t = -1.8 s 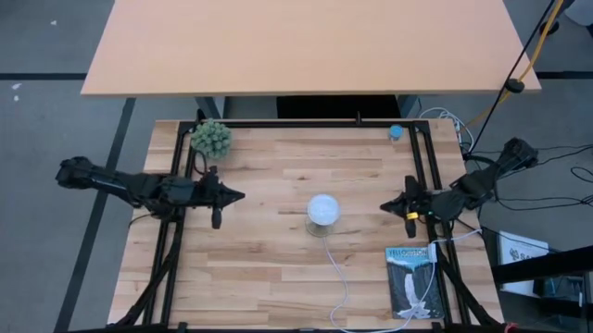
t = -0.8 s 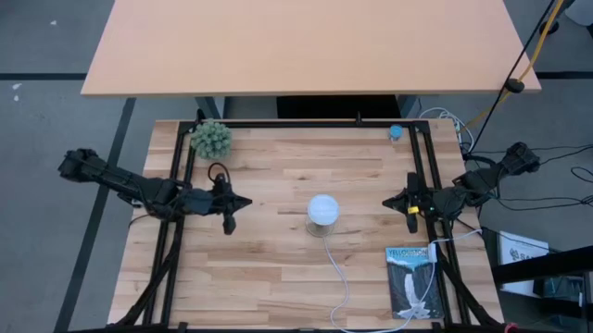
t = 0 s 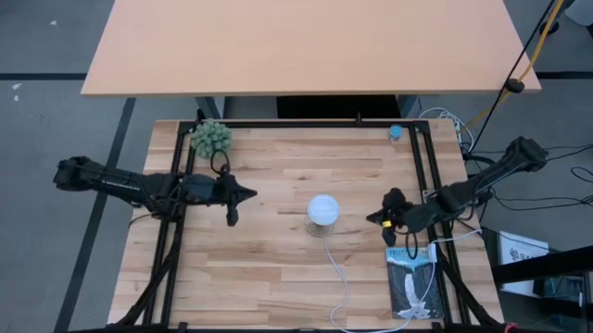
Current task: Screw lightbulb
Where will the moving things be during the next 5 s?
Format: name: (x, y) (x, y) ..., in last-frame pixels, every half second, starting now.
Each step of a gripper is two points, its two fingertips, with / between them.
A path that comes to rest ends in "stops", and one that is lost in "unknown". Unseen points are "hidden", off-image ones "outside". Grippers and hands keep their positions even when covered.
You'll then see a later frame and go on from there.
white lightbulb: (322, 210) (322, 210) (322, 210) (322, 210) (323, 210) (324, 206) (324, 198) (324, 198) (324, 198) (326, 198) (330, 198)
robot's left gripper: (256, 192)/(256, 192) (272, 198)/(272, 198) (286, 193)/(286, 194) (309, 196)/(309, 196) (317, 207)/(317, 207) (317, 211)/(317, 211) (314, 200)/(314, 200) (320, 198)/(320, 198) (322, 198)/(322, 198) (321, 202)/(321, 202) (313, 207)/(313, 207)
robot's right gripper: (367, 218)/(367, 218) (361, 222)/(361, 222) (359, 231)/(359, 231) (338, 237)/(338, 237) (326, 228)/(326, 228) (325, 217)/(325, 217) (326, 218)/(326, 218) (326, 214)/(326, 214) (326, 212)/(326, 212) (326, 207)/(326, 207) (331, 200)/(331, 200)

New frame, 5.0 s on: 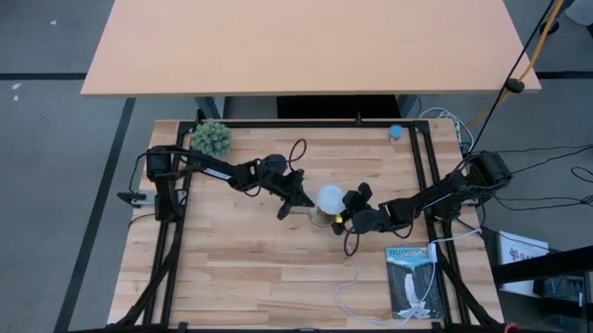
white lightbulb: (330, 199) (326, 179) (325, 150) (324, 142) (324, 142) (323, 142) (328, 150) (341, 167) (349, 169) (349, 171) (345, 173)
robot's left gripper: (314, 207)/(314, 207) (314, 205)/(314, 205) (313, 204)/(313, 204) (313, 200)/(313, 200) (313, 198)/(313, 198) (312, 189)/(312, 189) (311, 189)/(311, 189) (309, 193)/(309, 193) (295, 185)/(295, 185) (246, 181)/(246, 181) (236, 190)/(236, 190)
robot's right gripper: (331, 200)/(331, 200) (334, 200)/(334, 200) (338, 205)/(338, 205) (339, 206)/(339, 206) (337, 194)/(337, 194) (328, 146)/(328, 146) (323, 133)/(323, 133) (340, 158)/(340, 158) (370, 175)/(370, 175) (362, 203)/(362, 203) (361, 203)/(361, 203)

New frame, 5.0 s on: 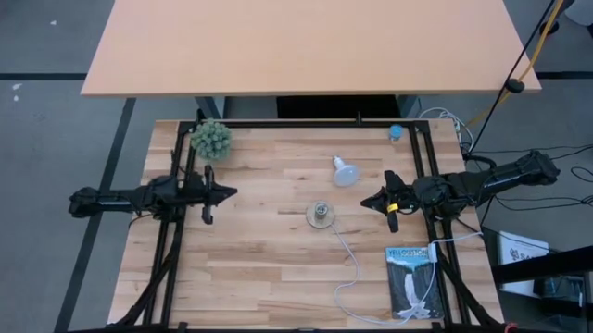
robot's left gripper: (236, 190)/(236, 190) (236, 180)/(236, 180) (235, 173)/(235, 173) stops
robot's right gripper: (361, 203)/(361, 203) (361, 204)/(361, 204) (362, 204)/(362, 204) (362, 198)/(362, 198) (362, 196)/(362, 196) (373, 198)/(373, 198) (377, 208)/(377, 208) (374, 212)/(374, 212) stops

